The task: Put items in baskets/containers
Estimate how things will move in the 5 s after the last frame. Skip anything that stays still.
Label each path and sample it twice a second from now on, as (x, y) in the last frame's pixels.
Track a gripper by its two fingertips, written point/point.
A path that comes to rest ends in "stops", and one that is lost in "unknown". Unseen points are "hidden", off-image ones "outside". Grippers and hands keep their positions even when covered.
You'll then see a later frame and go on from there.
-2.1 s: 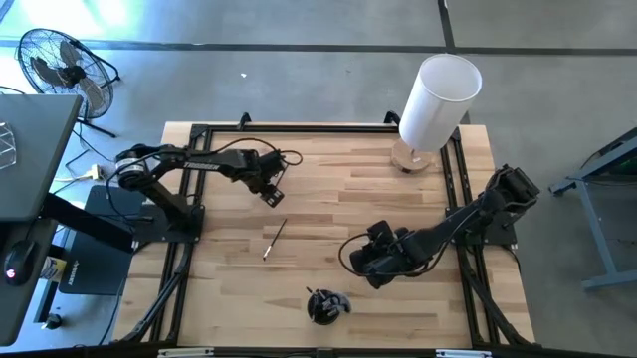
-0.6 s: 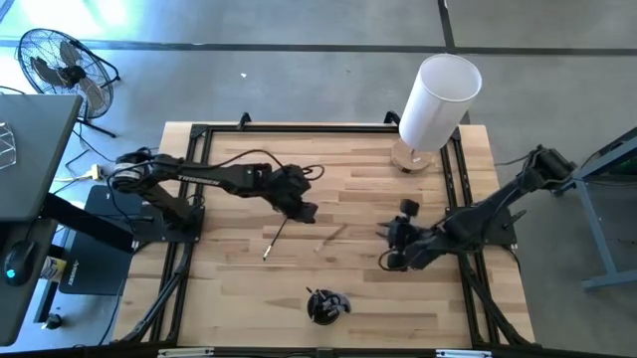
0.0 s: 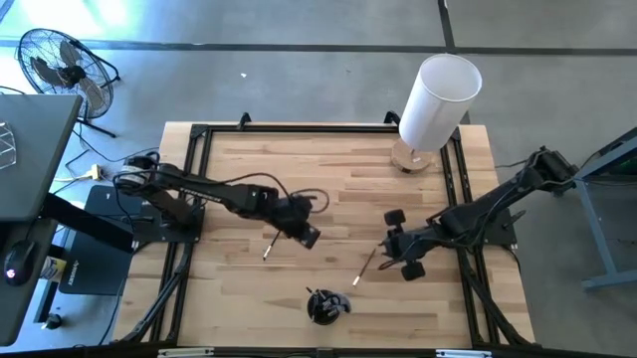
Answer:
brown makeup brush: (364, 267) (381, 275) (388, 278) hidden hidden hidden (389, 270) hidden hidden hidden hidden
robot's left gripper: (312, 236)/(312, 236) (296, 247)/(296, 247) (292, 258)/(292, 258) (293, 260)/(293, 260) (293, 260)/(293, 260) (293, 260)/(293, 260) (293, 260)/(293, 260) (293, 260)/(293, 260) (294, 259)/(294, 259) (293, 258)/(293, 258) (273, 251)/(273, 251)
robot's right gripper: (382, 254)/(380, 248) (382, 283)/(377, 278) (388, 302)/(382, 298) (386, 303)/(385, 302) (381, 301)/(381, 301) (383, 278)/(383, 278) (379, 278)/(378, 275) (380, 291)/(376, 285) (379, 287)/(379, 286) (380, 274)/(380, 273) (370, 260)/(370, 260)

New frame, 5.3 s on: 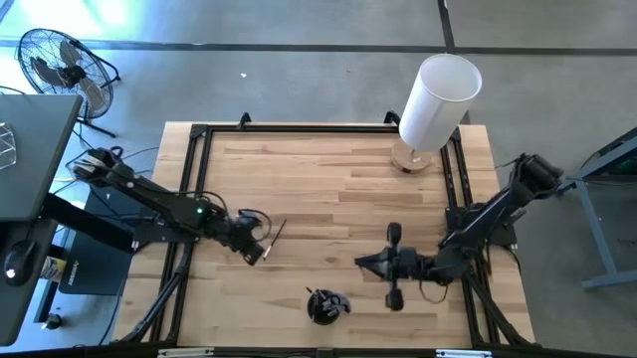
black and silver makeup brush: (275, 240) (275, 240) (275, 240) (275, 240) (275, 240) (275, 240) (274, 239) (274, 239) (275, 239) (324, 220) (342, 220)
robot's left gripper: (260, 250)/(260, 250) (250, 256)/(250, 256) (247, 260)/(247, 260) (247, 261)/(247, 261) (252, 254)/(253, 257) (271, 246)/(273, 251) (265, 254)/(270, 258) (261, 257)/(267, 262) (264, 260)/(265, 260) (309, 247)/(309, 247) (333, 244)/(333, 244)
robot's right gripper: (356, 262)/(356, 262) (311, 292)/(311, 292) (316, 297)/(316, 297) (317, 305)/(317, 303) (323, 309)/(324, 299) (364, 263)/(367, 259) (398, 241)/(399, 239) (399, 254)/(399, 254) (397, 249)/(397, 248) (380, 235)/(380, 234) (357, 231)/(357, 224)

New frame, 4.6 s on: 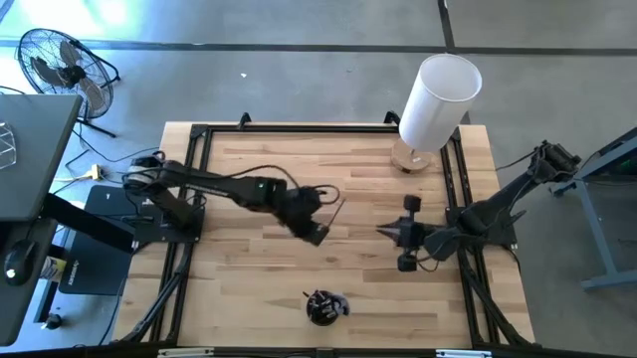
black and silver makeup brush: (332, 218) (345, 220) (353, 222) (356, 221) (365, 230) (370, 259) (347, 289) (323, 304) stops
robot's left gripper: (317, 243)/(317, 243) (335, 245)/(335, 245) (337, 244)/(337, 244) (340, 245)/(340, 245) (340, 238)/(342, 240) (310, 237)/(312, 241) (275, 242)/(275, 242) (263, 249)/(263, 249) (261, 253)/(261, 253) (265, 245)/(265, 245) (274, 223)/(274, 223)
robot's right gripper: (377, 232)/(377, 230) (353, 234)/(352, 227) (350, 234)/(348, 229) (351, 224)/(350, 220) (360, 225)/(359, 224) (372, 258)/(372, 257) (329, 287)/(329, 287) (312, 302)/(313, 300) (310, 295)/(317, 285) (334, 280)/(335, 279) (357, 249)/(357, 249)

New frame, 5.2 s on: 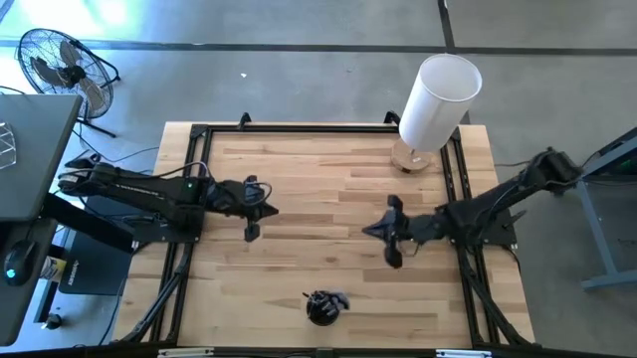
robot's left gripper: (278, 213)/(278, 213) (279, 209)/(279, 209) (279, 209)/(279, 209) (279, 208)/(279, 208) (279, 208)/(279, 208) (279, 209)/(279, 209) (277, 209)/(277, 209) (262, 214)/(262, 214) (242, 211)/(242, 211) (248, 218)/(248, 218) (251, 220)/(251, 220)
robot's right gripper: (362, 233)/(362, 233) (379, 217)/(379, 217) (388, 211)/(388, 211) (402, 209)/(402, 209) stops

